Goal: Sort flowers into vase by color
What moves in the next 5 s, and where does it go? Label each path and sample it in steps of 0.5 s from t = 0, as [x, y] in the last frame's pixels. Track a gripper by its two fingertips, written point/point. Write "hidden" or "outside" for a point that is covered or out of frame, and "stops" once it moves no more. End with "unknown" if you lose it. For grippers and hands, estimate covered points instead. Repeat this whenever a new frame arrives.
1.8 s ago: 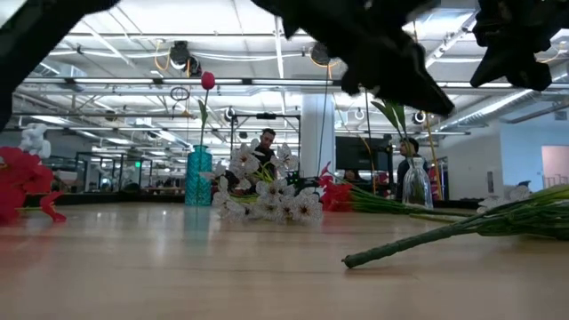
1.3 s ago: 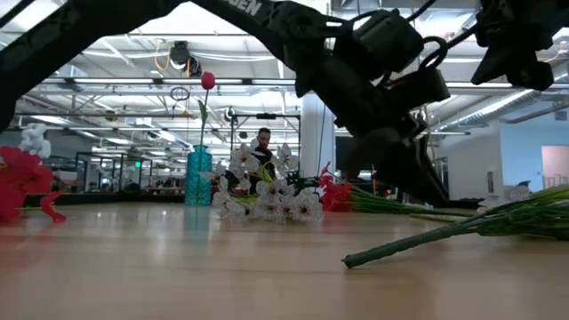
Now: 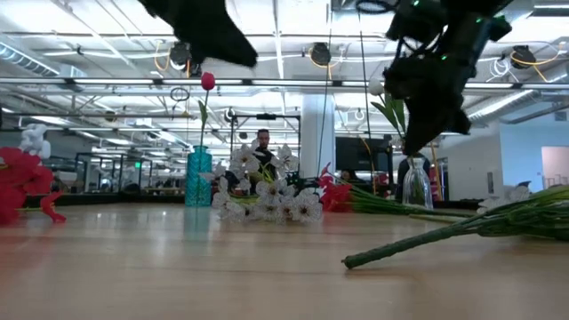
red flower bunch: [382, 199] [382, 199] [384, 200] [372, 101] [360, 2] [354, 2] [366, 2] [361, 2] [356, 2] [352, 2] hidden
robot's left gripper: [256, 64]/[256, 58] [233, 19]/[234, 10] [238, 6]/outside outside outside outside outside outside outside outside outside
robot's right gripper: [408, 154]/[408, 154] [380, 182]/[385, 182] [413, 226]/[416, 223] [386, 148]/[387, 148] outside outside outside outside outside outside outside

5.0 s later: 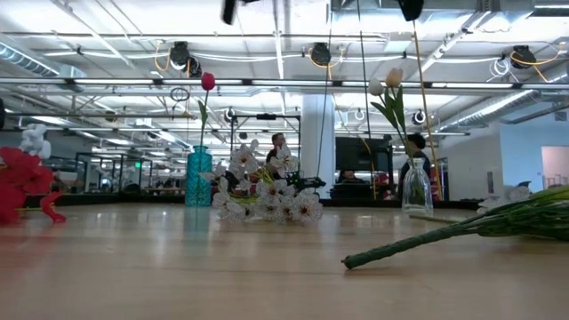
red flower bunch: hidden [212, 20] [208, 48] [204, 76] [205, 89] [207, 91] [208, 95] [208, 99] [209, 102] [209, 102] [215, 108]
robot's left gripper: outside [218, 59]/[218, 59] [200, 98]/[201, 98] [208, 114]/[208, 114] [209, 122]/[210, 121] [211, 122]/[212, 121] [210, 129]/[212, 128] [209, 134]/[210, 133] [209, 133]/[211, 132] stops
robot's right gripper: outside outside/[354, 12] [344, 20]/[350, 30] [343, 27]/[350, 37] stops

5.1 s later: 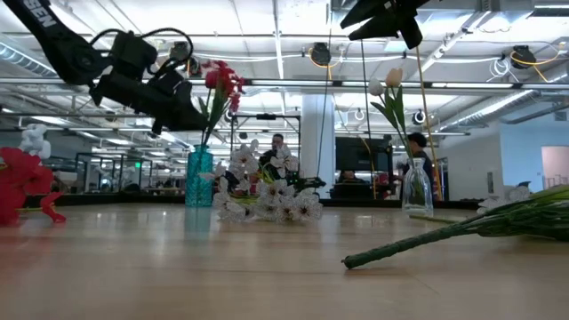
white flower bunch: [264, 188] [264, 188] [264, 188] [264, 188] [264, 188] [264, 189] [262, 190] [259, 193] [298, 134] [373, 72] [419, 55]
robot's left gripper: [207, 128]/[211, 124] [195, 113]/[199, 109] [197, 100]/[201, 95] [201, 74]/[201, 68] [214, 51]/[213, 43] [212, 53]/[212, 45] [209, 59]/[209, 52] stops
robot's right gripper: [343, 27]/[350, 38] [343, 28]/[350, 38] [353, 48]/[360, 57] [358, 67]/[360, 72] [323, 123]/[320, 123] [312, 181]/[305, 176] [305, 201]/[297, 196] [310, 221]/[310, 221] [317, 146]/[317, 146] [380, 68]/[380, 68] [423, 71]/[423, 71]

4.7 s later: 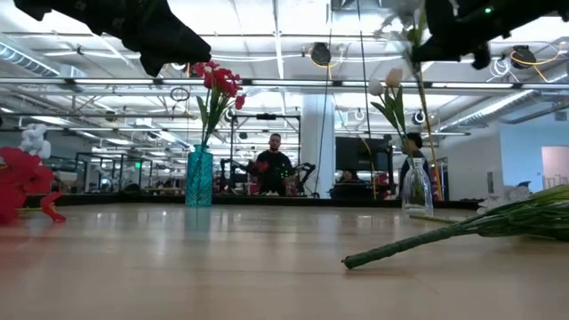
white flower bunch: [414, 49] [423, 61] [428, 72] [423, 75] [418, 81] [410, 100] [404, 121] stops
robot's left gripper: [211, 57]/[210, 50] [212, 54]/[212, 46] [212, 54]/[212, 46] [212, 53]/[212, 46] [212, 53]/[212, 46] [212, 54]/[212, 46] [214, 47]/[214, 39] [214, 51]/[215, 44] [196, 82]/[201, 76] [128, 85]/[136, 79] outside/[13, 87]
robot's right gripper: [412, 60]/[412, 60] [431, 82]/[431, 82] [422, 94]/[422, 94] [414, 98]/[414, 98] [412, 92]/[412, 92] [403, 126]/[403, 126] [405, 142]/[409, 142] [417, 112]/[426, 116] [433, 87]/[437, 93] [436, 94]/[436, 94] [428, 102]/[428, 102]

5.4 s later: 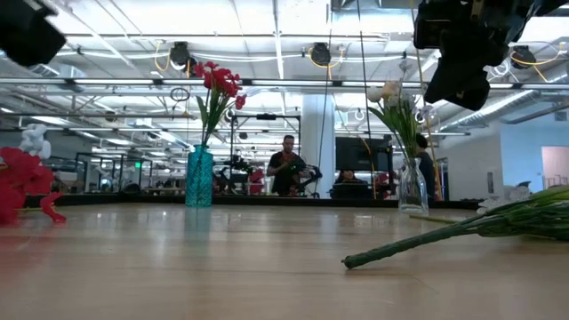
red flower bunch: [21, 186] [22, 186] [33, 189] [106, 166] [262, 34] [225, 7] [180, 28] [174, 65] [181, 81] [186, 83] [187, 86]
robot's left gripper: outside outside outside outside [316, 44]/[316, 43] [221, 14]/[222, 13] [182, 30]/[182, 30] [187, 94]/[188, 93] [199, 103]/[200, 103] [202, 102]/[202, 102] [199, 106]/[200, 106]
robot's right gripper: [428, 101]/[428, 101] [427, 101]/[427, 102] [427, 101]/[427, 101] [422, 103]/[422, 103] [415, 104]/[415, 104] [406, 105]/[406, 105] [401, 109]/[402, 109] [398, 107]/[398, 107] stops

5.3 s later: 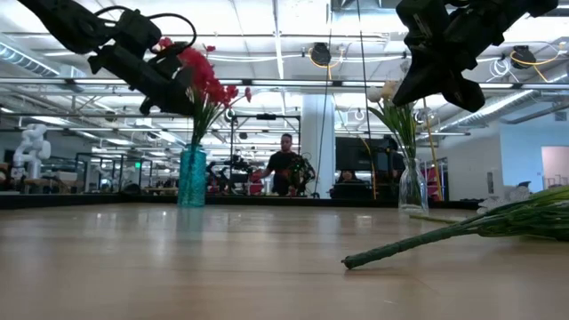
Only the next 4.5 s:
red flower bunch: [188, 87] [185, 99] [184, 100] [183, 103] stops
robot's left gripper: [198, 115]/[199, 115] [193, 130]/[194, 130] [193, 131]/[196, 129] [192, 131]/[198, 127] [176, 134]/[182, 130] [169, 138]/[175, 133] [179, 107]/[184, 100] [217, 51]/[220, 39] [265, 55]/[271, 44] [372, 73]/[383, 60]
robot's right gripper: [395, 104]/[396, 105] [395, 104]/[396, 105] [395, 104]/[396, 105] [395, 105]/[395, 105] [394, 104]/[395, 105] [395, 105]/[395, 105] [396, 105]/[396, 105] [409, 111]/[409, 111] [438, 128]/[439, 128] [479, 128]/[479, 128]

